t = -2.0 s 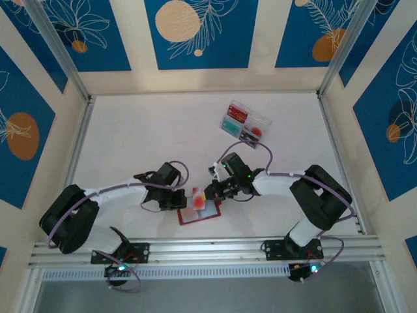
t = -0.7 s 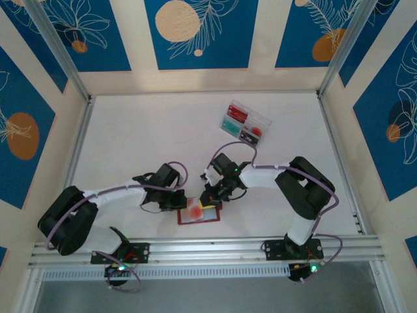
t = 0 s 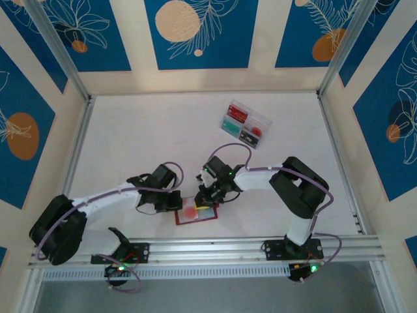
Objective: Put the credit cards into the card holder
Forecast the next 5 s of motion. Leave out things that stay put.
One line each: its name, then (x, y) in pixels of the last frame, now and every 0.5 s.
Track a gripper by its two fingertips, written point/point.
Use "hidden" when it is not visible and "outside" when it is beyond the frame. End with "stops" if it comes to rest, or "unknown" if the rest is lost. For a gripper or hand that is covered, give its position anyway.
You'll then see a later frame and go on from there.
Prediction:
clear acrylic card stand: (246, 124) (246, 124) (246, 124) (246, 124) (246, 124) (246, 124) (246, 124) (245, 124) (240, 127) (230, 134) (231, 134)
white card with red circle: (254, 129) (254, 129) (254, 129) (254, 129) (254, 129) (254, 129) hidden (253, 130) (248, 134) (231, 143) hidden
robot's left gripper: (180, 208)/(181, 207) (171, 213)/(172, 213) (172, 216)/(173, 216) (172, 216)/(173, 216) (172, 215)/(173, 215) (172, 209)/(173, 208) (173, 204)/(174, 204) (173, 204)/(175, 204) (173, 204)/(175, 204) (174, 204)/(175, 204) (178, 205)/(180, 204)
robot's right gripper: (196, 207)/(196, 207) (196, 208)/(197, 208) (195, 207)/(195, 207) (190, 208)/(190, 208) (186, 207)/(192, 208) (190, 198)/(197, 197) (256, 119)/(262, 123) (275, 112)/(279, 116) (258, 124)/(261, 127) (249, 135)/(253, 137) (217, 168)/(223, 167)

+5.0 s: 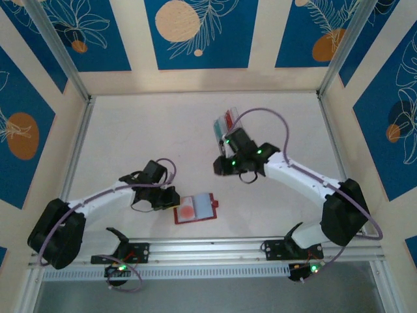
robot's right gripper: (216, 169)/(222, 168) (202, 201)/(208, 199) (201, 202)/(207, 198) (203, 202)/(203, 202) (199, 200)/(199, 200) (199, 195)/(203, 193) (200, 200)/(206, 196) (199, 202)/(201, 200) (199, 202)/(200, 202) (192, 201)/(192, 201) (179, 199)/(183, 199)

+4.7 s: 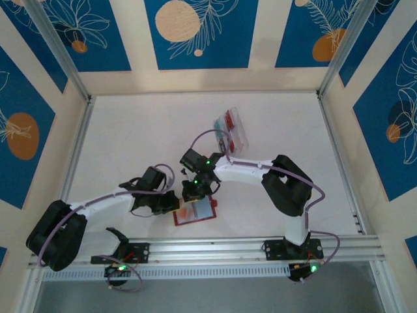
white card with red circle: (231, 143) (231, 143) hidden (231, 143) (231, 143) (233, 142) (236, 142) (237, 142) stops
robot's left gripper: (178, 208)/(179, 208) (168, 209)/(170, 208) (160, 202)/(164, 201) (178, 194)/(182, 193) stops
robot's right gripper: (187, 201)/(189, 201) (176, 198)/(181, 198) (163, 179)/(171, 179) (227, 133)/(236, 133) (232, 140)/(241, 136) (234, 140)/(241, 136) (237, 138)/(242, 135) (238, 137)/(243, 135) (238, 138)/(242, 135) (240, 136)/(243, 134) (242, 133)/(243, 132)

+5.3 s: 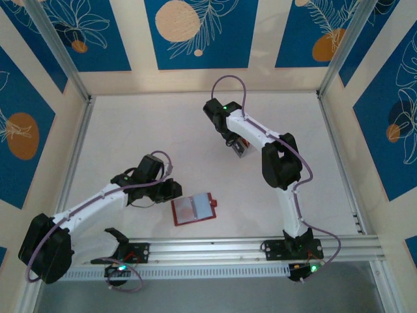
white card with red circle: (243, 139) (244, 138) hidden (209, 183) (203, 187) (195, 195) (193, 200) (194, 202) (195, 205) (194, 206) (193, 209)
robot's left gripper: (179, 195)/(182, 194) (179, 195)/(182, 194) (180, 197)/(183, 196) (183, 202)/(186, 201) (181, 206)/(184, 205) stops
robot's right gripper: (242, 132)/(243, 132) (240, 133)/(240, 133) (238, 125)/(239, 125) (221, 159)/(221, 159) (208, 188)/(208, 188) (199, 192)/(199, 192) (198, 195)/(198, 195) (198, 198)/(198, 198) (201, 202)/(201, 202) (199, 202)/(199, 202) (200, 207)/(200, 207)

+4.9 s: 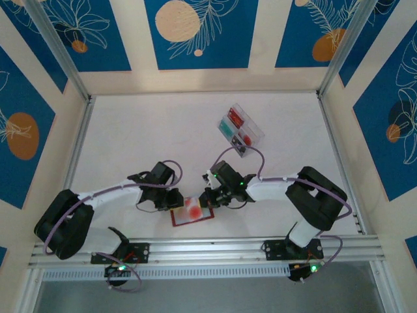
white card with red circle: (194, 209) (192, 208) (189, 209) (187, 209) (186, 209) (184, 210) (183, 210) (184, 209) stops
robot's left gripper: (179, 206)/(182, 206) (179, 207)/(182, 206) (179, 206)/(182, 206) (179, 206)/(182, 205) (171, 208)/(172, 208) (172, 215)/(172, 215) (173, 215)/(173, 215) stops
robot's right gripper: (200, 205)/(200, 205) (197, 204)/(198, 204) (196, 204)/(196, 204) (193, 206)/(193, 206) (193, 206)/(193, 206) (190, 206)/(190, 206) (188, 206)/(188, 206) (191, 205)/(199, 204) (212, 199)/(222, 198) (214, 202)/(225, 200) (218, 195)/(226, 194)

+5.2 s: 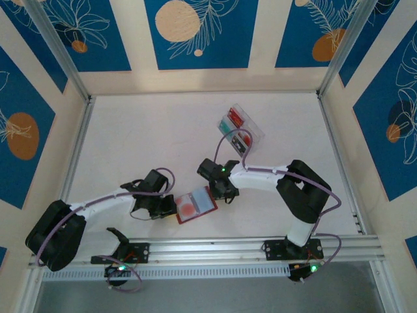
red card holder wallet: (195, 205) (195, 205) (193, 205) (191, 205) (191, 203) (191, 202) (191, 202) (191, 202) (191, 202) (192, 203) (203, 194)
robot's left gripper: (175, 213)/(176, 213) (175, 213)/(176, 213) (177, 212)/(178, 212) (178, 209)/(179, 209) (169, 208)/(171, 207) (162, 202)/(165, 201) (179, 193)/(182, 193) (182, 198)/(184, 197) (182, 203)/(184, 203) stops
robot's right gripper: (220, 194)/(226, 193) (219, 192)/(223, 192) (209, 188)/(209, 188) (185, 197)/(185, 197) (173, 195)/(179, 196) (183, 183)/(187, 183) (196, 203)/(201, 203) (192, 206)/(202, 204) (194, 202)/(205, 201) (190, 199)/(200, 200) (200, 200)/(201, 200)

